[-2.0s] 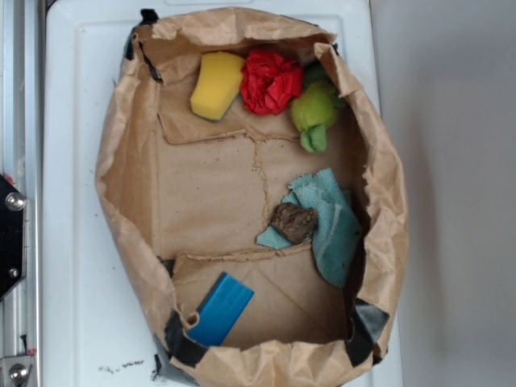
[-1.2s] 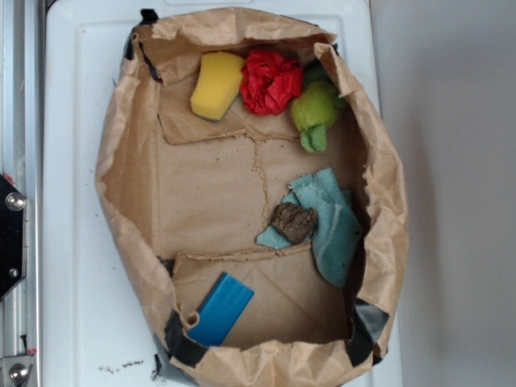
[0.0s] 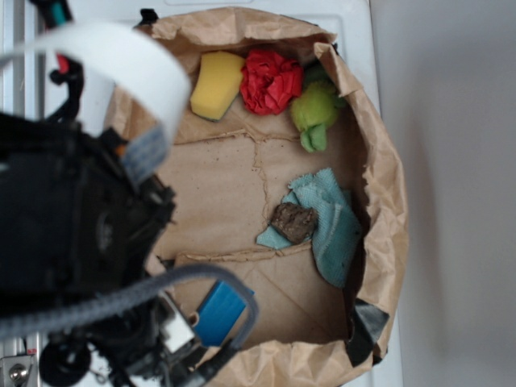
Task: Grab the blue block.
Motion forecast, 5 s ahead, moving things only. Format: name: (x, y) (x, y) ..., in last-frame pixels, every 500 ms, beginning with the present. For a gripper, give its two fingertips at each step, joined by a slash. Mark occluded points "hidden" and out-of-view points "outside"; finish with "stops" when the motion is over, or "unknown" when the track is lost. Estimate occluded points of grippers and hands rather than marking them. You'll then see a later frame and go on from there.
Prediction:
black robot gripper: (129, 242)/(182, 324) (124, 211)/(179, 292) (132, 203)/(185, 283) (138, 202)/(192, 283) (142, 202)/(197, 282) (161, 198)/(216, 278) (258, 181)/(310, 260) (243, 188)/(294, 262) (221, 234)/(269, 303) (203, 258)/(252, 323) (206, 260)/(255, 320)

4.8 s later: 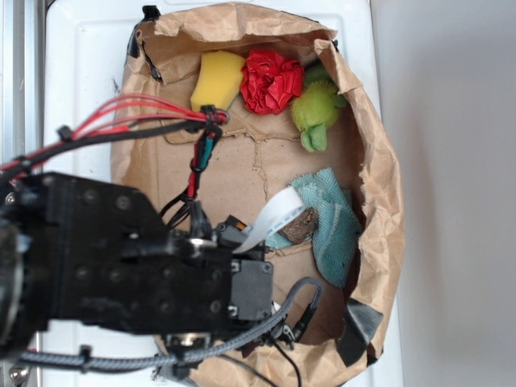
black robot gripper: (206, 260)/(255, 321) (207, 261)/(255, 320) (208, 270)/(255, 327) (207, 282)/(248, 338) (205, 274)/(250, 331) (205, 274)/(247, 323) (209, 285)/(245, 319) (211, 290)/(244, 318) (217, 291)/(249, 319) (225, 293)/(256, 321) (232, 294)/(263, 323)

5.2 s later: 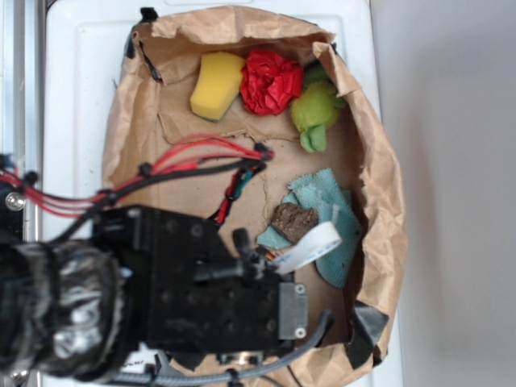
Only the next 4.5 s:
blue block: hidden hidden hidden hidden hidden hidden (279, 227) (245, 182) (225, 194) (216, 207)
black robot gripper: (235, 294)/(266, 324) (232, 294)/(263, 324) (241, 303)/(270, 335) (249, 302)/(276, 337) (253, 289)/(280, 325) (258, 266)/(284, 305) (268, 206)/(293, 250) (237, 154)/(264, 207) (214, 160)/(237, 219) (206, 172)/(224, 234)

